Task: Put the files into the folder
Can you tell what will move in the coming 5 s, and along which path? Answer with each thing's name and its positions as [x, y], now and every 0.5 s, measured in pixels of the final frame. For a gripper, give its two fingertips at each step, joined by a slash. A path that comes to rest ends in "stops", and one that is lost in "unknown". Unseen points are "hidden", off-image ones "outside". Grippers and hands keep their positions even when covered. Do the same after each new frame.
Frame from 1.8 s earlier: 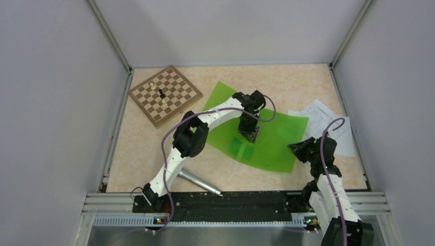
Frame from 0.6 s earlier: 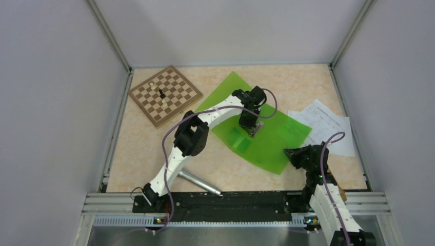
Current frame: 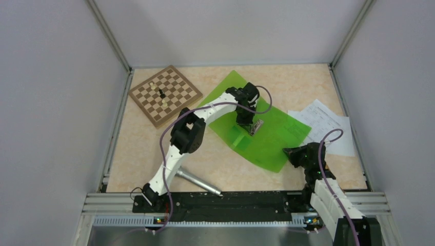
green folder: [255, 124] [256, 123] [250, 123] [243, 123] [238, 123] stops
robot's left gripper: [251, 132]/[251, 132] [253, 131]/[253, 131] [255, 121]/[255, 121] [228, 93]/[231, 93] [208, 124]/[210, 124] [208, 119]/[210, 119] [198, 115]/[201, 115] [205, 116]/[207, 116] [209, 113]/[211, 113] [212, 117]/[214, 117] [214, 120]/[216, 119]
robot's right gripper: [284, 150]/[284, 150] [284, 149]/[284, 149] [283, 146]/[283, 146] [279, 128]/[279, 128] [274, 107]/[291, 113] [228, 125]/[238, 133] [226, 100]/[235, 108] [249, 94]/[263, 102] [308, 127]/[322, 142] [320, 142]/[328, 161] [315, 134]/[320, 150]

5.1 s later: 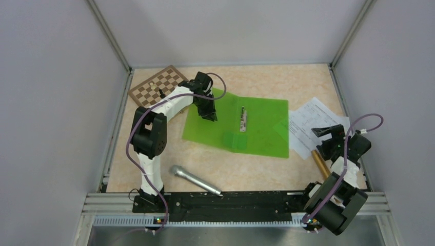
green folder: [237, 124] [237, 124] [237, 124] [236, 123] [233, 121] [231, 119] [228, 119] [226, 118] stops
robot's left gripper: [214, 120]/[216, 120] [218, 120]/[220, 119] [260, 113]/[263, 113] [264, 123]/[266, 122] [255, 125]/[257, 125] [239, 119]/[241, 119] [255, 119]/[257, 119] [275, 121]/[277, 121] [277, 127]/[279, 127] stops
robot's right gripper: [314, 129]/[318, 145] [317, 123]/[320, 138] [328, 130]/[335, 148] [318, 127]/[324, 143] [313, 127]/[318, 142] [313, 129]/[318, 144] [316, 133]/[324, 149] [317, 133]/[325, 149] [314, 128]/[319, 143] stops

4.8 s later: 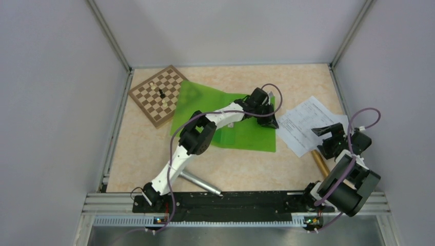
white sheet with printed table: [306, 126] [305, 124] [305, 124] [313, 106] [282, 101] [252, 111] [246, 121] [245, 122] [246, 122] [249, 122] [250, 122]
robot's left gripper: [275, 127]/[277, 127] [275, 127]/[277, 127] [275, 127]/[277, 127] [269, 123]/[271, 122] [225, 100]/[228, 100] [188, 107]/[197, 104] [163, 109]/[179, 103] [170, 114]/[184, 109] stops
robot's right gripper: [314, 130]/[318, 145] [309, 125]/[312, 140] [311, 128]/[313, 135] [322, 112]/[322, 112] [281, 84]/[281, 84] [257, 107]/[257, 107] [258, 122]/[258, 122] [257, 123]/[257, 123] [255, 124]/[257, 125] [253, 118]/[262, 124] [255, 119]/[265, 125]

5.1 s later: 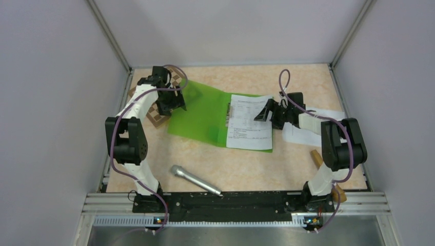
white sheet with printed text: [313, 126] [313, 126] [313, 126] [313, 126] [309, 117] [307, 113] [301, 108] [296, 102] [297, 101] [301, 102] [301, 102]
robot's left gripper: [172, 115]/[186, 110] [172, 115]/[186, 110] [173, 116]/[187, 111] [170, 104]/[185, 98] [215, 106]/[230, 105] [251, 107]/[263, 106] [258, 109]/[270, 106] [257, 109]/[268, 107] [247, 114]/[259, 111] [241, 105]/[252, 102] [247, 104]/[259, 101]
robot's right gripper: [255, 119]/[265, 125] [260, 117]/[275, 123] [311, 116]/[325, 130] [322, 131]/[330, 149] [320, 118]/[328, 134] [317, 117]/[326, 133] [305, 103]/[313, 117] [304, 108]/[314, 121] [274, 111]/[285, 122] [262, 121]/[273, 130] [286, 115]/[298, 126]

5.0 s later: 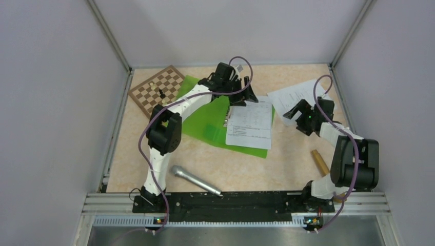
robot's left gripper: [247, 105]/[258, 101] [269, 99]/[278, 94] [284, 100]/[291, 94] [284, 114]/[293, 107] [284, 115]/[293, 108] [285, 123]/[294, 116] [285, 119]/[295, 113] [281, 101]/[290, 95] [276, 110]/[286, 105] [276, 112]/[287, 106] [274, 115]/[285, 109]
robot's right gripper: [285, 115]/[297, 127] [303, 105]/[311, 120] [303, 105]/[312, 120] [305, 100]/[310, 115] [306, 100]/[311, 115] [318, 115]/[324, 131] [312, 107]/[318, 123] [311, 106]/[317, 121] [305, 101]/[310, 115] [293, 100]/[297, 112] [298, 113]/[298, 113]

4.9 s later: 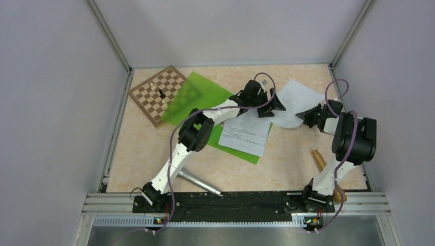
green folder: [218, 118] [218, 118] [218, 118] [218, 118] [222, 118] [225, 119] [227, 118] stops
white sheet with printed table: [247, 125] [247, 125] [247, 125] [247, 125] [250, 123] [253, 122] [255, 120] stops
white sheet with printed text: [296, 103] [301, 99] [253, 100] [250, 120] [251, 119] [252, 119] stops
robot's left gripper: [274, 115]/[285, 109] [256, 90]/[269, 86] [184, 96]/[200, 90] [166, 97]/[183, 94] [167, 104]/[185, 102] [172, 118]/[189, 115] [173, 121]/[190, 118] [176, 121]/[192, 117] [177, 121]/[193, 117] stops
robot's right gripper: [297, 114]/[297, 114] [296, 98]/[296, 98] [256, 94]/[256, 94] [259, 122]/[259, 123] [259, 125]/[260, 125] [259, 123]/[259, 123] [257, 123]/[257, 123] [256, 120]/[257, 120] [259, 123]/[275, 128] [269, 126]/[285, 132] [264, 128]/[278, 135]

